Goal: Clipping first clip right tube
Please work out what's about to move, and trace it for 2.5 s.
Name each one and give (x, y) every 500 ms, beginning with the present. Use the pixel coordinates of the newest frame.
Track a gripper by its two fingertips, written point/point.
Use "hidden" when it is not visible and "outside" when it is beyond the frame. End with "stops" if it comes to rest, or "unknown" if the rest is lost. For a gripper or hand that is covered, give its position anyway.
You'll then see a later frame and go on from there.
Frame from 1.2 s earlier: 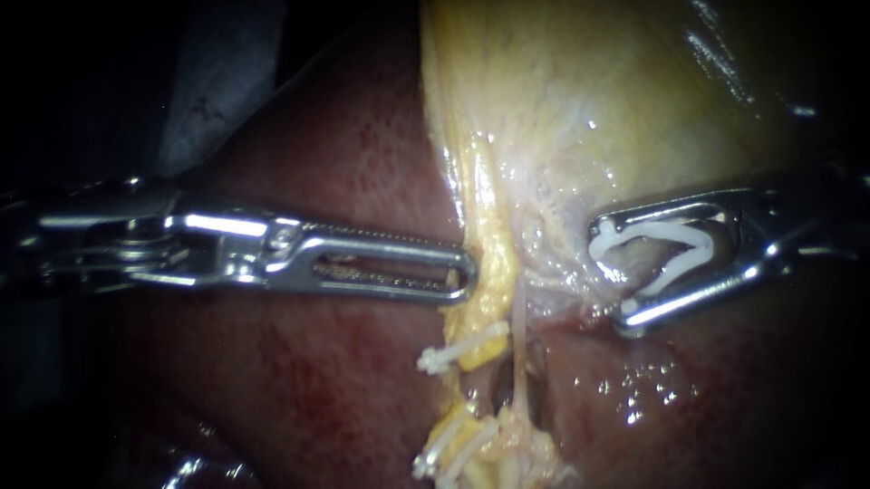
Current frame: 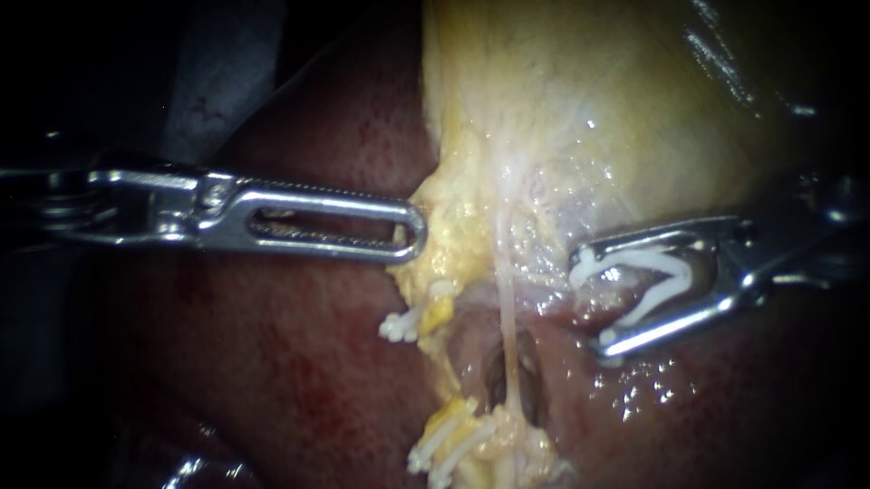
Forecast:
white surgical clip: (633, 289) (590, 344) (570, 369) (553, 364) (527, 361) (521, 376)
right gripper: (572, 254)/(600, 355) (535, 310)/(554, 406) (519, 337)/(536, 425) (505, 333)/(518, 416) (478, 335)/(491, 413) (472, 356)/(481, 420)

